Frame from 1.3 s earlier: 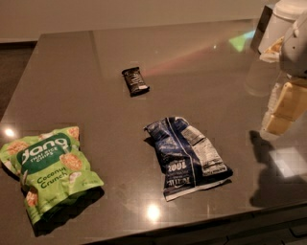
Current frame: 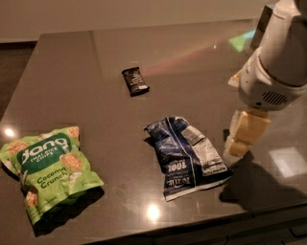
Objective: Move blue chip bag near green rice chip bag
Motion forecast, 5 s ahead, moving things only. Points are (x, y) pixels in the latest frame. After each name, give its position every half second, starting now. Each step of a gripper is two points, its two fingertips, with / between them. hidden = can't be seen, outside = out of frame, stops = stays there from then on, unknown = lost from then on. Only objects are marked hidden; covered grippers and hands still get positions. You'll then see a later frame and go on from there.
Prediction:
blue chip bag: (186, 157) (186, 157) (186, 157) (186, 155) (185, 150) (181, 139) (165, 130) (139, 134) (118, 140) (114, 147) (118, 158)
robot gripper: (229, 160)/(230, 83) (213, 169)/(216, 94) (204, 175)/(208, 103) (200, 176)/(203, 113) (197, 164)/(199, 127) (190, 148)/(191, 135) (173, 136)/(174, 130) (147, 139)/(148, 133) (127, 145)/(129, 138) (122, 150)/(123, 137) (121, 158)/(120, 127)

